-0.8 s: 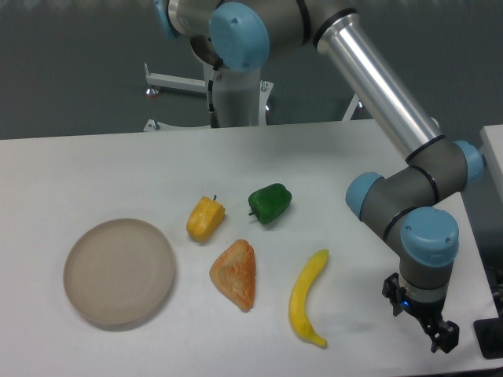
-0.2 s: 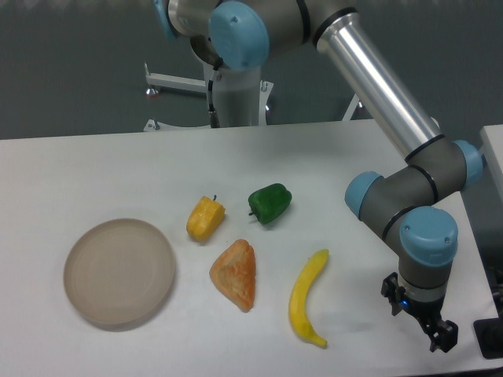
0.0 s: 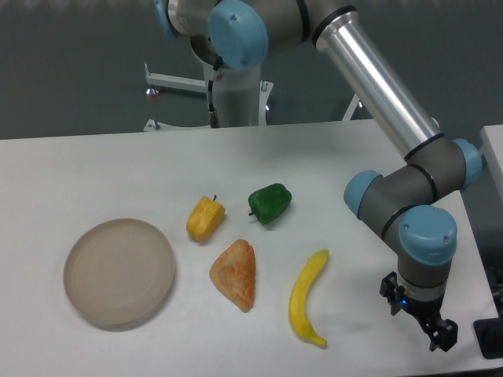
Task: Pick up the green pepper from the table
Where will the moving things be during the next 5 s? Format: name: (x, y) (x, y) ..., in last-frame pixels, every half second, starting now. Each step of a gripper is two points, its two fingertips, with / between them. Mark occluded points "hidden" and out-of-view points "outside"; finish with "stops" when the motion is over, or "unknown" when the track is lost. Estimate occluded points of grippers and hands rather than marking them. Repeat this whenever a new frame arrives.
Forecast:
green pepper: (270, 203) (270, 203) (270, 203) (270, 203) (270, 203) (270, 203) (270, 203) (270, 203) (270, 203) (270, 204) (313, 222)
gripper: (434, 345)/(397, 312) (431, 342)/(392, 311) (407, 294)/(366, 270) (376, 245)/(336, 225) (321, 215)/(291, 189) (303, 203)/(274, 177) (294, 207)/(265, 181) (288, 206)/(260, 181) (284, 205)/(261, 185) (283, 204)/(269, 191) (324, 215)/(308, 202)

